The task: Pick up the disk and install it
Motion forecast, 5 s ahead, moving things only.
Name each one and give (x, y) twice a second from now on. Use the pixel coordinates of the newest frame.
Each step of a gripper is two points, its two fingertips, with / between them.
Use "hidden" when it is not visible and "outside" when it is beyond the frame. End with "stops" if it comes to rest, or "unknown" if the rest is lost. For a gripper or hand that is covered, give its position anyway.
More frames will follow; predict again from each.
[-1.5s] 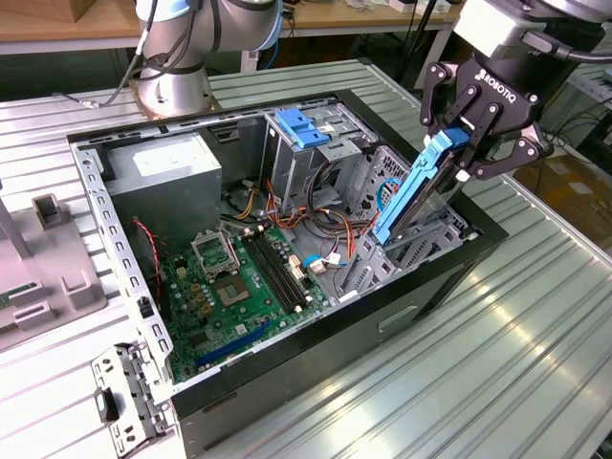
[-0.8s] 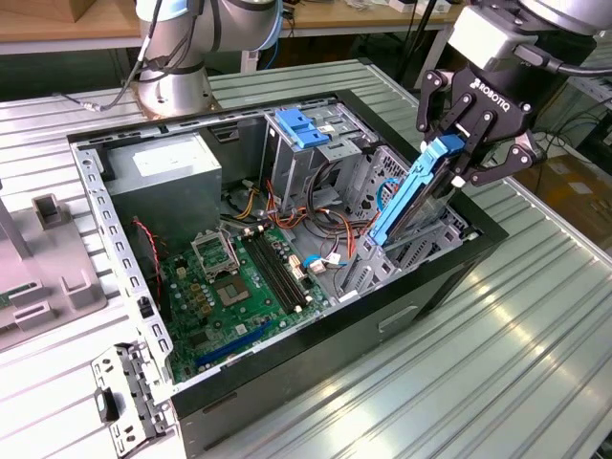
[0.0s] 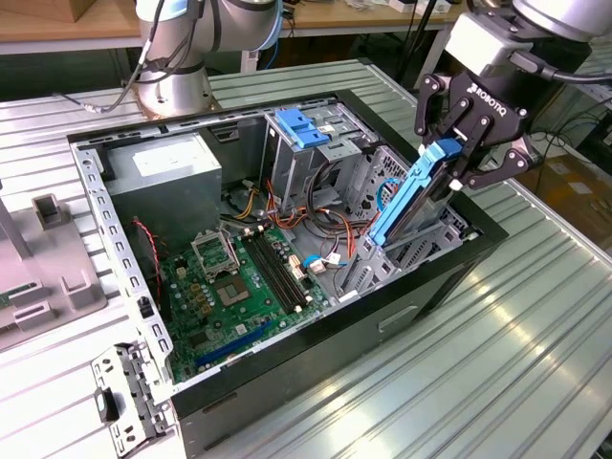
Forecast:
hard disk in blue caddy: (429, 188) (429, 190) (429, 191) (428, 192) (428, 193) (428, 194) (427, 196) (426, 196) (425, 198) stops
gripper: (422, 177)/(438, 194) (421, 180)/(437, 196) (421, 180)/(436, 197) (420, 181)/(436, 198) (419, 183)/(435, 199) (418, 184)/(434, 201) (417, 186)/(433, 203) (416, 188)/(432, 204) (415, 190)/(430, 206) stops

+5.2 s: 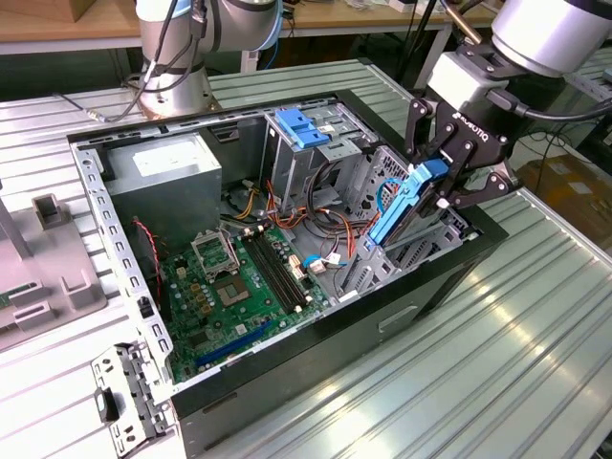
hard disk in blue caddy: (423, 203) (422, 204) (421, 206) (420, 207) (405, 225) (405, 225) (405, 225) (405, 225) (405, 225) (401, 229) (391, 247)

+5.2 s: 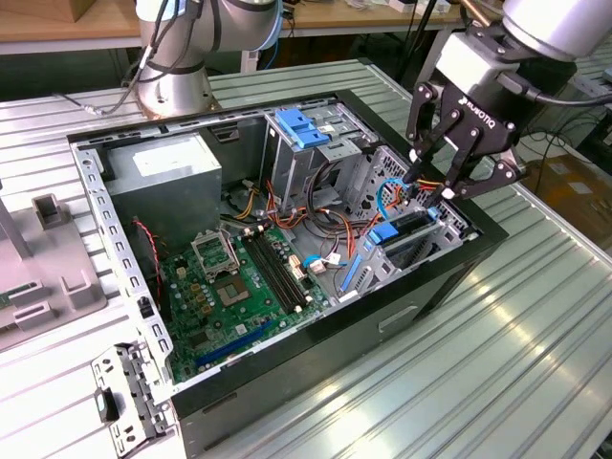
gripper: (413, 179)/(432, 201) (412, 182)/(423, 195) (414, 191)/(415, 192) (412, 198)/(412, 198) (413, 201)/(414, 201) (415, 202)/(416, 202) (418, 203)/(419, 203) (420, 203)/(420, 203) (422, 203)/(423, 203) (429, 201)/(429, 201) (432, 200)/(432, 200)

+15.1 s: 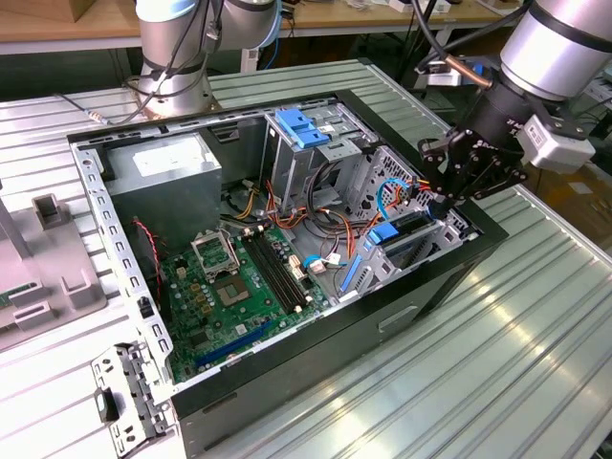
gripper: (437, 211)/(437, 211) (437, 211)/(437, 211) (437, 211)/(437, 211) (435, 211)/(440, 211) (428, 209)/(447, 212) (432, 208)/(451, 211) (437, 205)/(456, 208) (439, 202)/(457, 205) (443, 199)/(461, 202) (447, 196)/(465, 199) (448, 194)/(466, 197)

